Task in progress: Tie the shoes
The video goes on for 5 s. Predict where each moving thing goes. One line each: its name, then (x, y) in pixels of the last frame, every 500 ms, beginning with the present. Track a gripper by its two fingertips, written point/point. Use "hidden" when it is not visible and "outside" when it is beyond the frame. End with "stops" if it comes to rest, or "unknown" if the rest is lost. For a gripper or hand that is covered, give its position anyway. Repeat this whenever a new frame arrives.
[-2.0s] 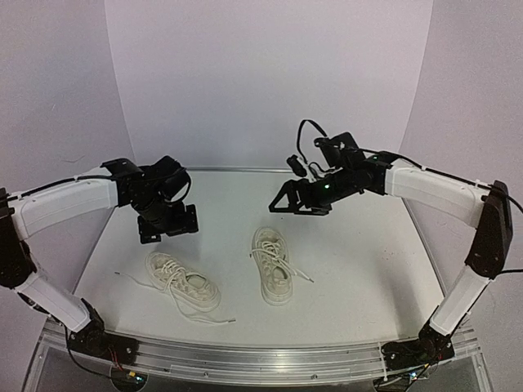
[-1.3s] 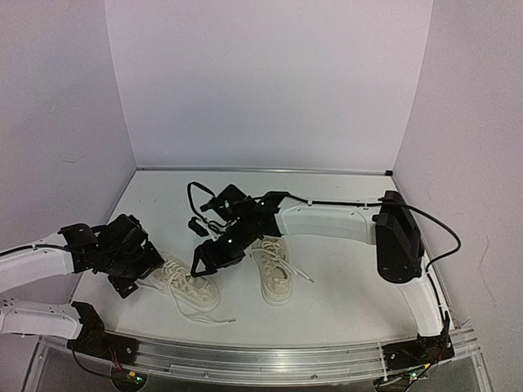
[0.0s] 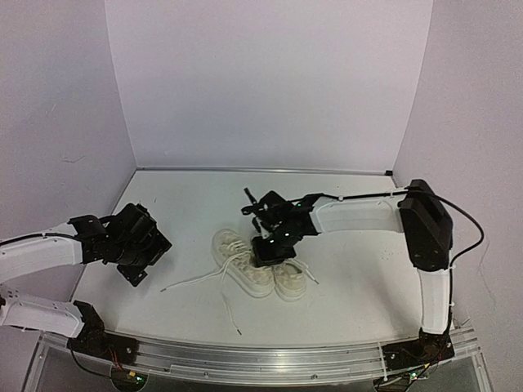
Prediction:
white lace-up sneaker: (243, 263) (295, 248) (256, 256) (245, 256) stops
white lace-up sneaker: (285, 262) (335, 256) stops
left gripper: (146, 274)/(172, 245) (161, 265)/(190, 241) (178, 260)/(208, 248) (190, 261)/(214, 257) (202, 269)/(222, 269) (202, 271)/(218, 273) (196, 266)/(208, 269) (217, 270)/(228, 273) (201, 283)/(208, 286) (174, 270)/(183, 271) (173, 245)/(190, 242)
right gripper: (254, 264)/(258, 266) (299, 249)/(303, 251) (260, 257)/(263, 260) (252, 255)/(257, 258) (266, 240)/(278, 244) (277, 234)/(292, 239) (279, 237)/(293, 241) (283, 234)/(297, 238) stops

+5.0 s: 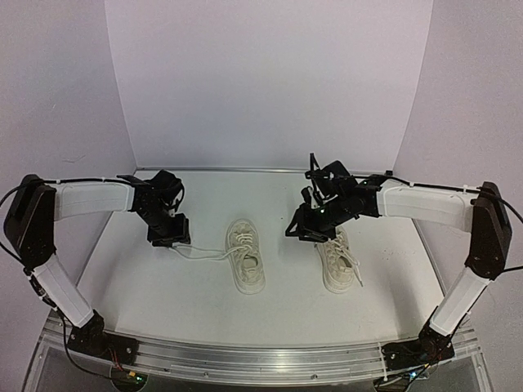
left gripper: (172, 246)/(190, 243) (186, 236)/(203, 238) (192, 250)/(197, 248) (214, 221)/(218, 219) (250, 180)/(253, 178) (268, 228)/(271, 225) (209, 244)/(213, 241) (191, 254)/(195, 252) (183, 266)/(187, 265) (250, 223)/(253, 221) (275, 209)/(277, 206)
right gripper: (285, 234)/(299, 239) (285, 234)/(299, 239) (287, 234)/(301, 239) (297, 225)/(310, 231) (309, 214)/(321, 220) (317, 209)/(329, 216) (314, 216)/(326, 222) (313, 216)/(325, 223) (314, 215)/(325, 222) (309, 209)/(320, 216) (302, 190)/(308, 198)

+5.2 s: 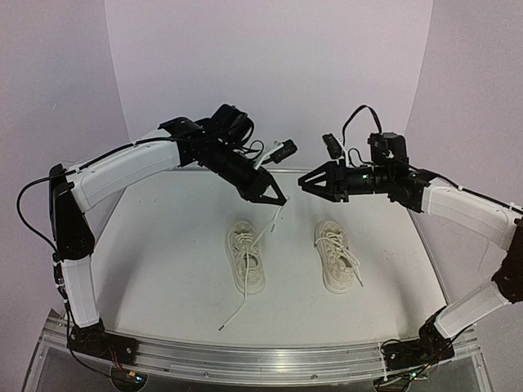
left gripper: (284, 204)/(286, 201) (288, 199)/(290, 196) (291, 195)/(293, 191) (286, 192)/(289, 188) (260, 245)/(268, 238) (229, 330)/(241, 318) (238, 329)/(251, 318) (225, 282)/(235, 270) (224, 306)/(233, 291) (233, 320)/(245, 307) (234, 295)/(244, 287)
right gripper: (298, 180)/(302, 189) (297, 201)/(302, 210) (285, 204)/(290, 211) (283, 198)/(284, 201) (289, 203)/(290, 206) (298, 208)/(300, 211) (300, 211)/(301, 213) (300, 207)/(301, 210) (301, 199)/(302, 202) stops

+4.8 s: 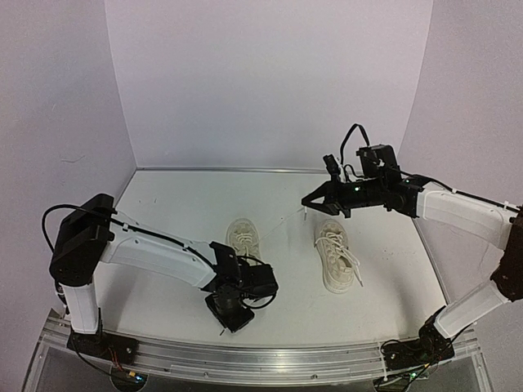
left gripper: (238, 327)/(252, 316) (229, 259)/(235, 254) (196, 176)/(199, 172) (188, 175)/(191, 172) (189, 172)/(191, 169) (189, 169)/(191, 166) (184, 194)/(187, 191) (188, 238)/(190, 235) (188, 269)/(190, 265) (197, 269)/(200, 266) (214, 242)/(216, 240)
right gripper: (302, 201)/(302, 204) (303, 199)/(304, 203) (315, 189)/(316, 191) (311, 177)/(312, 180) (294, 172)/(295, 175) (289, 168)/(290, 171) (294, 162)/(294, 165) (263, 167)/(264, 170) (208, 215)/(215, 220) (222, 217)/(232, 222) (243, 221)/(252, 225)

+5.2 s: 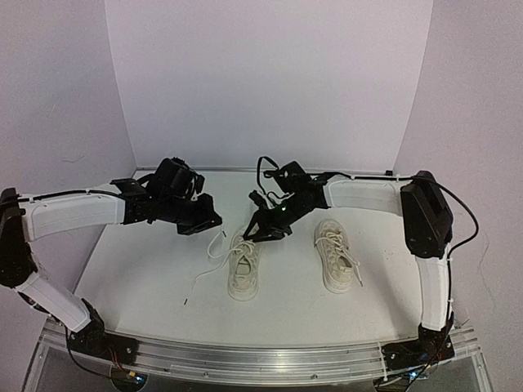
left gripper: (220, 224)/(222, 221) (222, 219)/(224, 216) (222, 214)/(223, 212) (223, 216)/(225, 213) (237, 224)/(239, 222) (245, 236)/(247, 234) (248, 247)/(251, 244) (253, 253)/(256, 249) (256, 256)/(259, 253) (257, 255)/(260, 252) (259, 252)/(263, 249)
right gripper: (244, 238)/(253, 241) (242, 238)/(249, 240) (240, 239)/(245, 242) (241, 243)/(244, 244) (247, 241)/(248, 244) (248, 241)/(250, 243) (250, 238)/(252, 241) (251, 237)/(257, 240) (253, 241)/(263, 245) (254, 251)/(266, 257) (254, 259)/(264, 264)

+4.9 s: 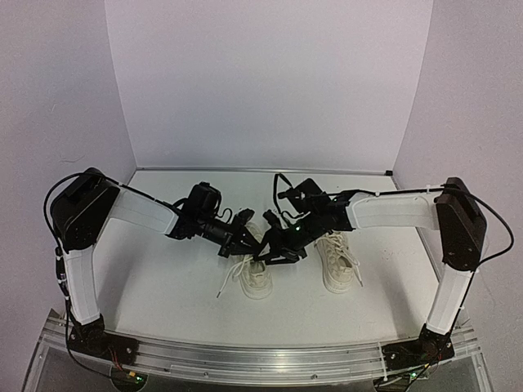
left gripper: (259, 252)/(262, 249) (260, 252)/(263, 248) (229, 236)/(242, 225) (216, 274)/(220, 270) (220, 304)/(227, 297) (211, 291)/(217, 288) (193, 268)/(197, 266) (172, 243)/(176, 240) (159, 255)/(162, 253) (157, 260)/(166, 259) (155, 251)/(185, 252)
right gripper: (253, 258)/(266, 264) (257, 260)/(260, 263) (261, 259)/(263, 261) (269, 256)/(271, 259) (278, 259)/(280, 261) (270, 273)/(271, 276) (293, 264)/(295, 267) (329, 246)/(331, 249) (356, 258)/(358, 260) (354, 255)/(360, 258) (342, 238)/(365, 243)

